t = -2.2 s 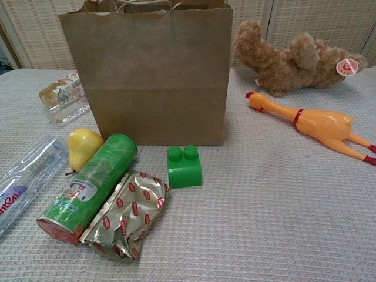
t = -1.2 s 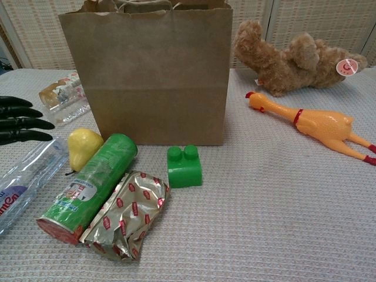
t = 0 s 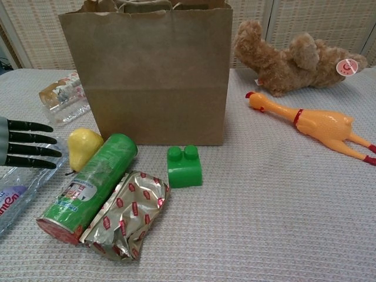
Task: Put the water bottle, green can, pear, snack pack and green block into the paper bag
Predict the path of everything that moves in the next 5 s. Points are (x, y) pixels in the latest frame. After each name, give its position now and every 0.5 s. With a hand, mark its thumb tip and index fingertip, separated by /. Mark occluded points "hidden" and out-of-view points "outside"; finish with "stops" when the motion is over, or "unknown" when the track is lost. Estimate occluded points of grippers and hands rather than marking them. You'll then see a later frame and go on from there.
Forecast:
clear water bottle with purple label: (22, 183) (6, 189) hidden hidden hidden hidden (123, 2) (134, 7) hidden hidden hidden
five-fingered robot hand: (0, 174)/(56, 166) (0, 189)/(38, 184) outside outside outside outside (120, 7)/(142, 0) (134, 11)/(156, 0) (140, 12)/(164, 0) outside outside

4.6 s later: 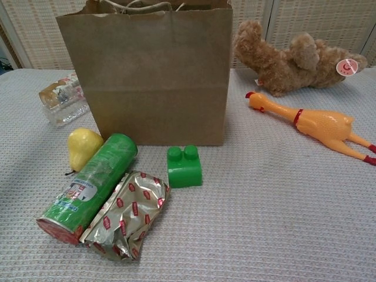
green chip can: (89, 187) (89, 187) (89, 187) (89, 187) (89, 187) (79, 194) (54, 189) (20, 151) (3, 74) (29, 15) (102, 2)
yellow pear: (84, 149) (84, 149) (84, 149) (84, 149) (84, 149) (80, 148) (62, 147) (37, 150) (28, 156) stops
five-fingered robot hand: outside outside (18, 166)/(79, 147) (56, 183)/(114, 176) (61, 192)/(116, 190) (55, 201)/(108, 204) (30, 197)/(80, 202) (5, 167)/(40, 168) (0, 88)/(21, 82) outside outside

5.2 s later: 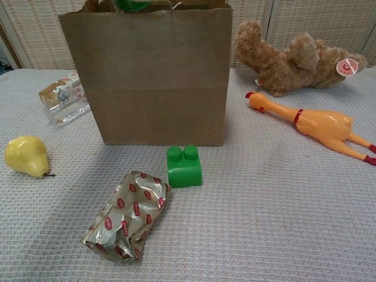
green chip can: (132, 3) (137, 14) hidden hidden hidden hidden hidden hidden hidden hidden hidden
yellow pear: (28, 156) (28, 156) (28, 156) (28, 156) (28, 156) (28, 156) (28, 156) (28, 156) (21, 159) hidden hidden
five-fingered robot hand: outside (135, 18)/(156, 12) (131, 11)/(161, 2) outside outside (0, 132)/(8, 92) (0, 166)/(32, 128) (16, 175)/(55, 137) (10, 173)/(43, 147) outside outside

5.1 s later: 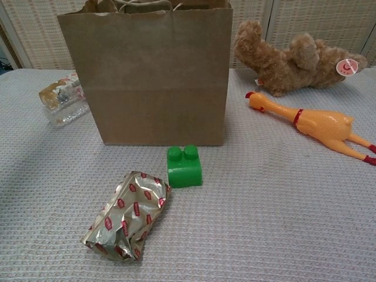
yellow pear: hidden (136, 3) (156, 3) hidden hidden hidden hidden hidden hidden hidden hidden
gold foil snack pack: (128, 216) (128, 216) (128, 216) (128, 216) (128, 216) (128, 216) (128, 216) (128, 216) (137, 213) (137, 217) (137, 217)
five-fingered robot hand: outside (140, 8)/(154, 0) (159, 18)/(185, 0) (146, 1)/(173, 0) outside (0, 76)/(14, 46) (5, 173)/(47, 147) (29, 243)/(94, 234) (73, 253)/(141, 255) (86, 240)/(155, 239) (110, 239)/(178, 237)

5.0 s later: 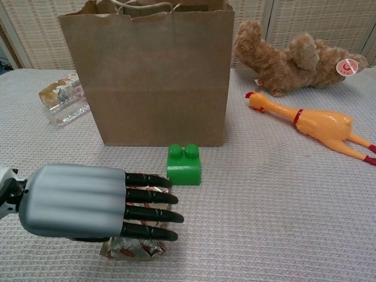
gold foil snack pack: (137, 217) (142, 215) (129, 205) (71, 148) (11, 78) hidden hidden (166, 9) hidden hidden hidden
five-fingered robot hand: (110, 239)/(178, 237) (122, 233)/(183, 233) (111, 217)/(160, 216) (56, 155)/(90, 146) (0, 79)/(26, 65) outside outside (173, 5)/(189, 0) outside outside outside

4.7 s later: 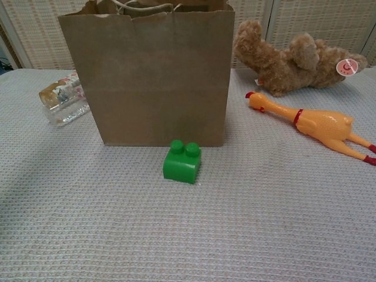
green toy block: (182, 162) (182, 162) (182, 162) (182, 162) (182, 162) (181, 162) (165, 164) (99, 111) hidden hidden hidden
five-fingered robot hand: outside outside outside (155, 195)/(209, 165) (180, 178)/(228, 148) (177, 179)/(220, 153) (160, 180)/(187, 166) (97, 130)/(122, 114) outside outside outside

